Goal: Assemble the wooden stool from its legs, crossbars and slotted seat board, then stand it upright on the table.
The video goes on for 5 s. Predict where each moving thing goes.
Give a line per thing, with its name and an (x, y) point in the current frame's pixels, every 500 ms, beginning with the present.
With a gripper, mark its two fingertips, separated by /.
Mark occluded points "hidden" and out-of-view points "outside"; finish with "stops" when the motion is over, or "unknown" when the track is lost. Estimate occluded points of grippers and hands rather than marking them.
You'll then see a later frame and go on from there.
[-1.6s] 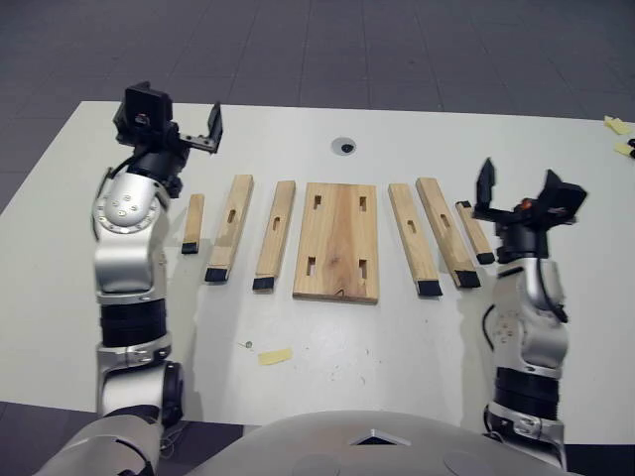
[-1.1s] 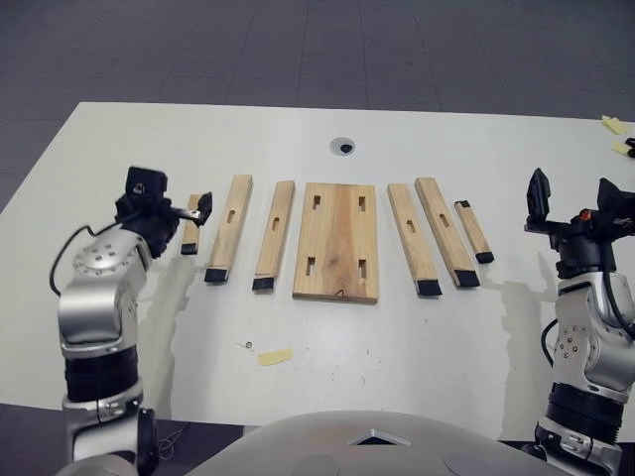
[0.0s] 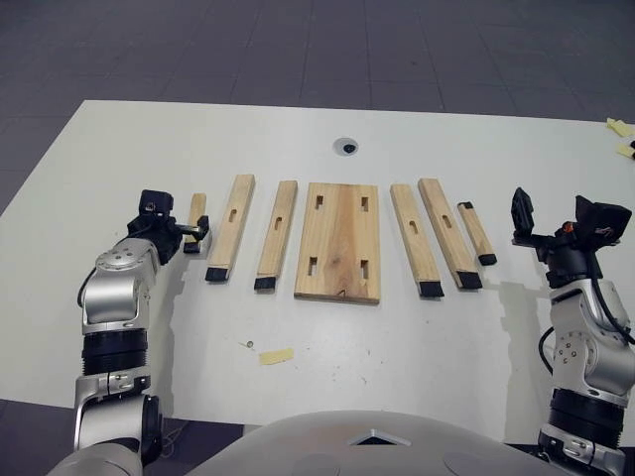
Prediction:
short wooden crossbar: (193, 223) (187, 209) (181, 195) (249, 73) (370, 125) (388, 143) (434, 165) (479, 187) (464, 194) (449, 200) (447, 202)
left gripper: (149, 210)/(205, 217) (155, 208)/(193, 215) (161, 206)/(180, 214) (221, 102)/(239, 114) (330, 145)/(341, 166) (290, 144)/(313, 160) (186, 125)/(239, 130) (81, 105)/(164, 99) (118, 121)/(193, 118) (155, 137)/(223, 137) (169, 142)/(234, 146)
right gripper: (519, 187)/(578, 195) (513, 180)/(575, 189) (506, 173)/(571, 182) (433, 120)/(467, 138) (368, 98)/(390, 118) (383, 112)/(402, 129) (431, 136)/(448, 151) (480, 160)/(495, 173) (465, 167)/(480, 179) (450, 175)/(464, 185) (445, 178)/(460, 185)

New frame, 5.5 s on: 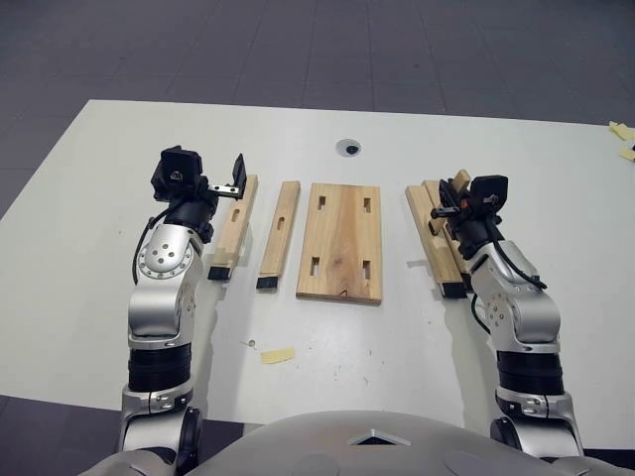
left gripper: (178, 147)/(241, 154) (176, 146)/(240, 154) (172, 140)/(237, 148) (169, 139)/(233, 146) (171, 138)/(235, 145) (177, 140)/(240, 147) (177, 142)/(240, 148) (175, 152)/(238, 157) (173, 171)/(234, 176) (175, 180)/(234, 183) (179, 185)/(239, 189)
right gripper: (442, 180)/(457, 182) (453, 186)/(468, 188) (449, 185)/(468, 189) (453, 103)/(495, 103) (416, 105)/(474, 99) (418, 91)/(472, 87) (437, 67)/(493, 64) (455, 132)/(497, 133) (510, 181)/(527, 200) (429, 247)/(452, 243) (416, 248)/(451, 243)

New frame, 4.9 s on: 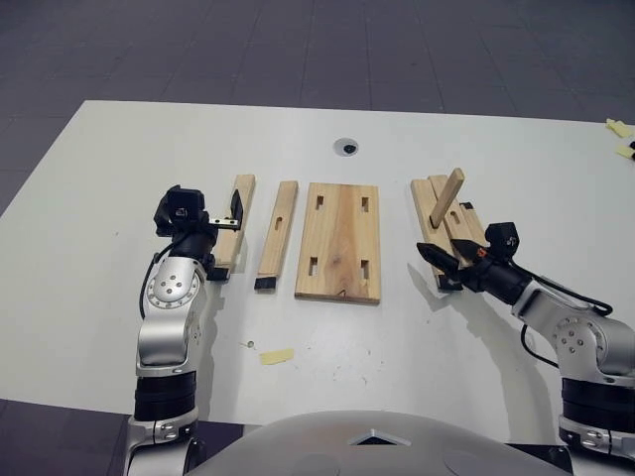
short wooden crossbar: (447, 197) (446, 198) (459, 199) (443, 177) (432, 164) (394, 95) (337, 119) (355, 122) (345, 137) (318, 160) (290, 183)
slotted wooden seat board: (339, 242) (339, 242) (339, 242) (339, 242) (339, 242) (339, 242) (339, 242) (339, 242) (335, 242) (328, 241) (320, 240)
slotted wooden leg: (437, 235) (435, 235) (447, 235) (434, 213) (425, 208) (376, 149) (327, 166) (333, 161) (314, 162) (279, 165) (244, 168)
slotted wooden leg: (459, 229) (468, 227) (472, 226) stops
left gripper: (178, 185)/(237, 189) (187, 185)/(245, 189) (197, 204)/(254, 204) (189, 190)/(249, 190) (212, 145)/(254, 106) (291, 139)/(316, 95) (301, 141)/(327, 105) (297, 129)/(320, 102) (278, 125)/(300, 105) (248, 125)/(272, 112) (218, 125)/(244, 120)
right gripper: (417, 244)/(451, 240) (415, 262)/(451, 253) (450, 263)/(475, 254) (444, 241)/(468, 230) (433, 231)/(460, 225) (388, 192)/(417, 180) (345, 213)/(371, 197) (351, 213)/(377, 198) (353, 227)/(381, 208) (354, 249)/(385, 225) (354, 272)/(389, 242)

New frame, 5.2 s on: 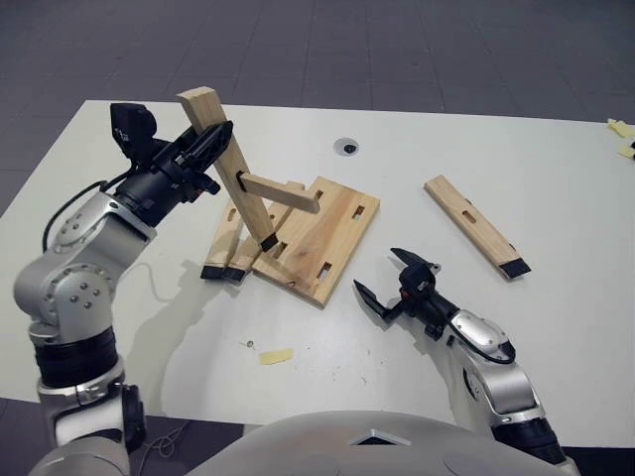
short wooden crossbar: (279, 192) (278, 187) (279, 198) (292, 209) (302, 224) (310, 229) (319, 233) (327, 238) (328, 236) (327, 234) (322, 231)
slotted wooden seat board: (317, 240) (317, 240) (317, 240) (317, 240) (316, 243) (326, 245) (336, 247) (346, 249) (346, 248) stops
slotted wooden leg: (230, 170) (226, 178) (226, 190) (238, 188) (249, 196) (260, 199) (271, 201) (282, 203) (283, 203) (283, 201) (278, 196)
left gripper: (206, 125)/(232, 123) (193, 140)/(217, 134) (193, 152)/(217, 146) (210, 152)/(237, 148) (226, 167)/(254, 163) (239, 170)/(266, 168) (251, 173)/(277, 173) (264, 177)/(289, 178) (265, 176)/(290, 177) (267, 160)/(296, 164) (275, 84)/(322, 101)
right gripper: (354, 281)/(391, 249) (358, 277)/(396, 246) (359, 278)/(399, 247) (359, 277)/(398, 244) (360, 277)/(399, 244) (361, 272)/(400, 239) (363, 267)/(402, 233) (364, 262)/(404, 228) (362, 262)/(402, 228) stops

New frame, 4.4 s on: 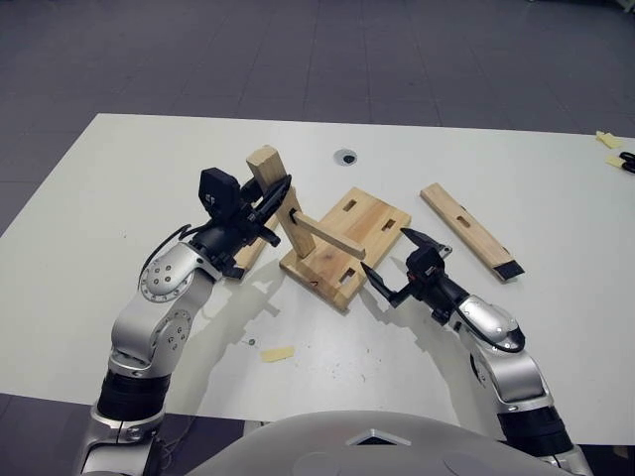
slotted wooden leg: (226, 229) (226, 228) (225, 226) (225, 226) (225, 226) (225, 226) (214, 207) (202, 188) (130, 42) (323, 16) (400, 67)
slotted wooden leg: (284, 202) (279, 197) (275, 192) (276, 191) stops
left gripper: (266, 176)/(291, 177) (274, 99)/(317, 114) (281, 23)/(343, 51) (258, 64)/(318, 91) (227, 134)/(279, 155) (196, 204)/(241, 220) (187, 202)/(220, 216) (177, 200)/(200, 213) (124, 79)/(158, 81) (307, 6)/(341, 39) (349, 92)/(372, 126)
right gripper: (360, 262)/(400, 228) (358, 261)/(398, 228) (357, 261)/(395, 228) (355, 261)/(394, 229) (353, 261)/(393, 231) (351, 262)/(392, 232) (365, 246)/(409, 218) (379, 230)/(426, 205) (470, 124)/(541, 114) (446, 0)/(486, 20) (433, 0)/(476, 5)

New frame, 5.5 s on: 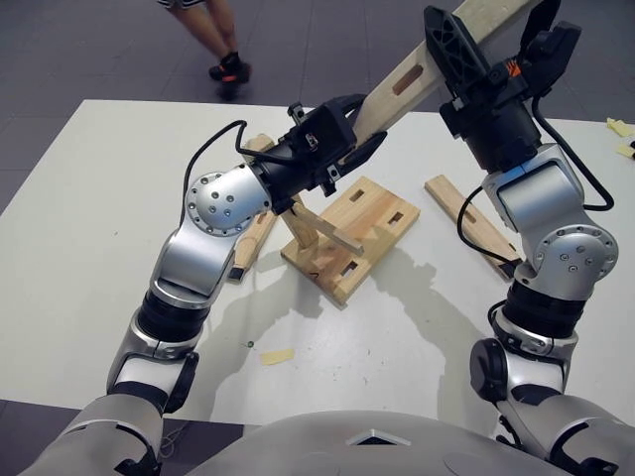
short wooden crossbar: (326, 228) (326, 228) (328, 228) (331, 227) (397, 181) (409, 178) (409, 178) (409, 178) (410, 179) (413, 182) (416, 184)
slotted wooden leg: (429, 65) (451, 64) (446, 94) (400, 171) (456, 99) (516, 48) (524, 98) (519, 116) (502, 127) (488, 141) (487, 147)
slotted wooden seat board: (350, 239) (350, 239) (351, 239) (351, 238) (373, 197) (379, 195) stops
slotted wooden leg: (280, 191) (280, 191) (281, 191) (285, 189) (344, 173) (355, 174) (355, 174) (355, 174) (355, 175) (358, 178) (363, 181)
left gripper: (366, 96)/(386, 133) (339, 36)/(413, 70) (263, 0)/(361, 23) (114, 0)/(190, 0) (185, 26)/(251, 41) (348, 91)/(379, 143) (372, 134)/(386, 182) (377, 142)/(388, 191) (372, 142)/(381, 181) (368, 145)/(378, 173) (371, 148)/(382, 174)
right gripper: (429, 8)/(458, 30) (463, 5)/(486, 30) (453, 41)/(475, 59) (376, 133)/(408, 133) (436, 73)/(453, 63) (533, 0)/(559, 0) (517, 62)/(542, 75) (511, 82)/(536, 93) (493, 94)/(519, 104) (476, 110)/(503, 117) (472, 118)/(499, 124)

